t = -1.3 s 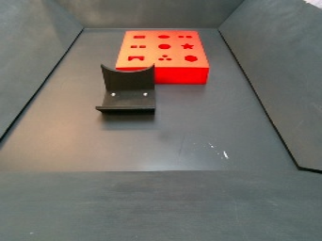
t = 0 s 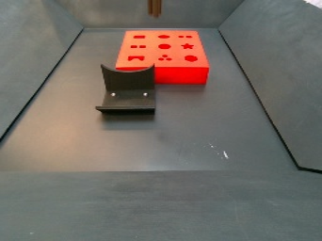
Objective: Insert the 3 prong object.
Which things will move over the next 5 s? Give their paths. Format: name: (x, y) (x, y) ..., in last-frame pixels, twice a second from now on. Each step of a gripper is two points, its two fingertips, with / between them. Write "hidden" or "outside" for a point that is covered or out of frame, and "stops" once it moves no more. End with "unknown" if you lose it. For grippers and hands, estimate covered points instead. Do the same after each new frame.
brown three-prong peg: (154, 5) (157, 18) (160, 25) (162, 24) (162, 24) (162, 25) (159, 28) (157, 28) (159, 28) (163, 31) (165, 33)
robot gripper: outside (149, 22)/(167, 19) (152, 22)/(167, 18) (154, 21)/(168, 17) (154, 21)/(168, 17) (155, 22)/(167, 18) (152, 25)/(165, 21) (150, 26)/(163, 21) (152, 26)/(165, 22) (156, 28)/(168, 24) (159, 30)/(171, 26)

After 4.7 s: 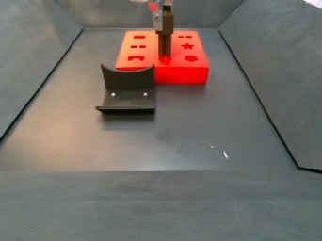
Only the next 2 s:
brown three-prong peg: (165, 32) (166, 34) (167, 35) (166, 43) (167, 54)
robot gripper: (158, 29)/(170, 25) (159, 31)/(171, 27) (161, 32)/(173, 28) (159, 41)/(171, 37) (162, 54)/(173, 49)

